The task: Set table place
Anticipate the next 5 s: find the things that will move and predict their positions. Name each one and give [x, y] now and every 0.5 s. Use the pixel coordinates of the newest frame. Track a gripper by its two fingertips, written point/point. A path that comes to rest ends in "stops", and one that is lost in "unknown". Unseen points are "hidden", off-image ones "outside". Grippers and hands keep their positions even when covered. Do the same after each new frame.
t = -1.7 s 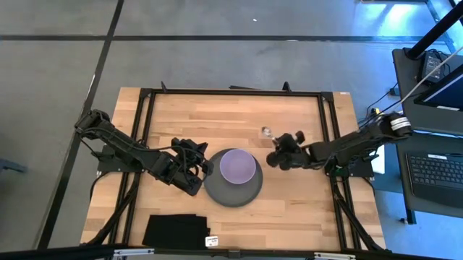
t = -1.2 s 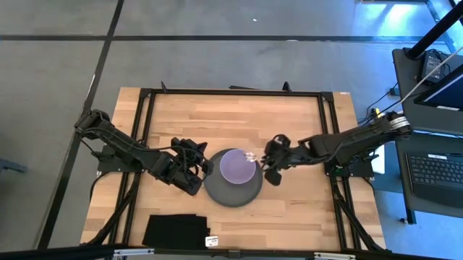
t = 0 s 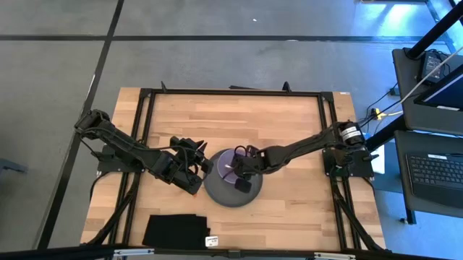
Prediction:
robot's left gripper: [205, 142]/[207, 143] [205, 142]/[206, 143] [205, 158]/[205, 159] [219, 151]/[220, 152] [208, 186]/[206, 189] [175, 210]/[169, 213] [183, 175]/[179, 177] [171, 180]/[169, 181] [166, 183]/[165, 184] [166, 185]/[166, 185] [162, 188]/[161, 189]
robot's right gripper: [237, 173]/[238, 169] [237, 166]/[239, 161] [253, 157]/[254, 152] [282, 156]/[282, 150] [294, 160]/[293, 155] [302, 156]/[301, 151] [300, 160]/[299, 155] [301, 153]/[301, 149] [295, 158]/[294, 154] [294, 157]/[293, 153] [297, 168]/[295, 164]

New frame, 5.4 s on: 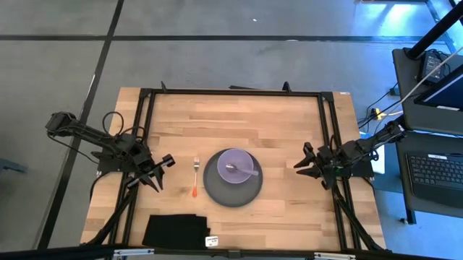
robot's left gripper: [161, 190]/[159, 191] [161, 190]/[157, 192] [160, 190]/[159, 191] [149, 185]/[149, 186] [133, 178]/[131, 179] [147, 165]/[146, 167] [173, 151]/[172, 154] stops

